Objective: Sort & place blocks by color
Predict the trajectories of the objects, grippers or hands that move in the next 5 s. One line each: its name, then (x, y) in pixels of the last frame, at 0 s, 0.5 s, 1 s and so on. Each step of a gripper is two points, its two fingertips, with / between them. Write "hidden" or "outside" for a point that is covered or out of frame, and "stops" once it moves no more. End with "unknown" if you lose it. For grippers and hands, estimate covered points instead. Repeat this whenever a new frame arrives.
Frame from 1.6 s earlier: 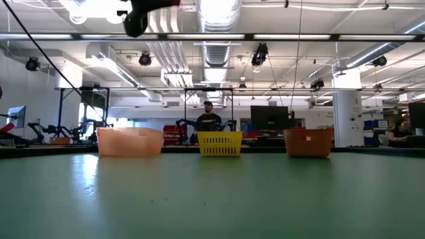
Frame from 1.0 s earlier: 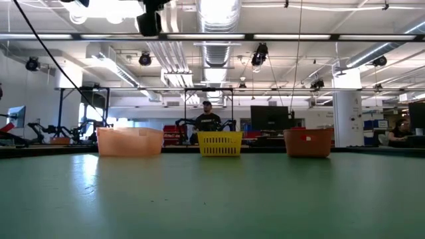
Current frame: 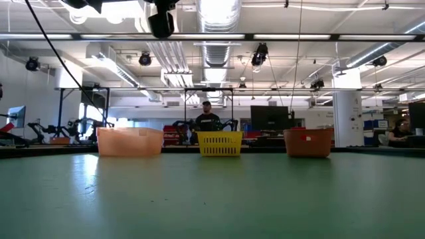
red block: hidden hidden (244, 62) (269, 93) (293, 125) (298, 131) stops
robot's left gripper: outside outside (195, 19)/outside (195, 26)/(197, 4) (195, 26)/(197, 4) (195, 26)/(197, 4) (196, 26)/(197, 4) (196, 26)/(197, 4) (196, 28)/(197, 6) (195, 32)/(197, 11) (195, 34)/(197, 14)
robot's right gripper: outside outside (235, 59)/(242, 58) (291, 120)/(302, 118) (284, 118)/(300, 118) (254, 78)/(270, 92) (259, 49)/(279, 67) (276, 51)/(303, 70) (316, 50)/(351, 69) outside outside

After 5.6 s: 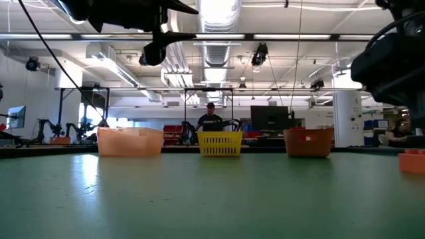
orange block: (417, 161) (412, 161) (370, 132) (241, 16) (232, 0) (231, 0) (231, 1) (231, 1) (228, 5) (167, 77) (130, 121)
robot's left gripper: (195, 36)/(197, 17) (194, 38)/(197, 19) (194, 38)/(197, 19) (198, 13)/outside outside outside (238, 1)/outside outside (236, 6)/outside (175, 102)/(182, 95) (131, 124)/(139, 122)
robot's right gripper: outside outside (400, 158)/(419, 162) (229, 1)/(232, 15) outside/(226, 2) outside/(226, 4) outside/(226, 9) outside/(226, 10) outside/(231, 27) (251, 36)/(261, 55) (249, 39)/(259, 58)

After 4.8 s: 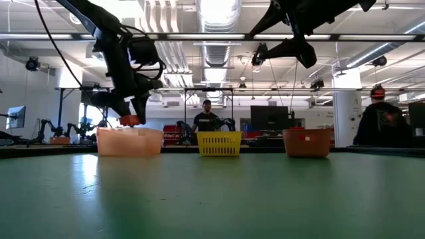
robot's left gripper: (132, 124)/(141, 122) (130, 124)/(140, 122) (131, 122)/(142, 119) (152, 56)/(154, 45) (124, 26)/(122, 19) (112, 68)/(111, 68) (106, 73)/(106, 72) (102, 72)/(101, 72) stops
robot's right gripper: (250, 37)/(260, 56) (249, 39)/(259, 58) (249, 39)/(259, 58) (250, 41)/(258, 57) (262, 48)/(272, 51) (282, 43)/(290, 49) (309, 40)/(315, 50) (326, 29)/(331, 40) (330, 34)/(335, 44) (328, 56)/(333, 63) (328, 73)/(335, 81)

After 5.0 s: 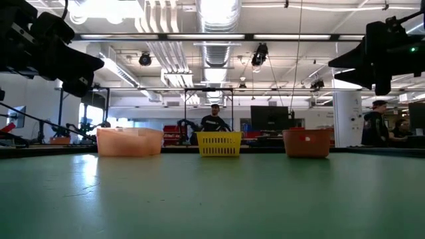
robot's left gripper: (102, 71)/(102, 71) (102, 80)/(102, 80) (102, 83)/(102, 83) (102, 83)/(102, 83) (103, 80)/(103, 80) (103, 85)/(103, 84) stops
robot's right gripper: (328, 74)/(334, 81) (328, 77)/(334, 83) (328, 77)/(334, 83) (328, 78)/(334, 82) (328, 79)/(334, 81) stops

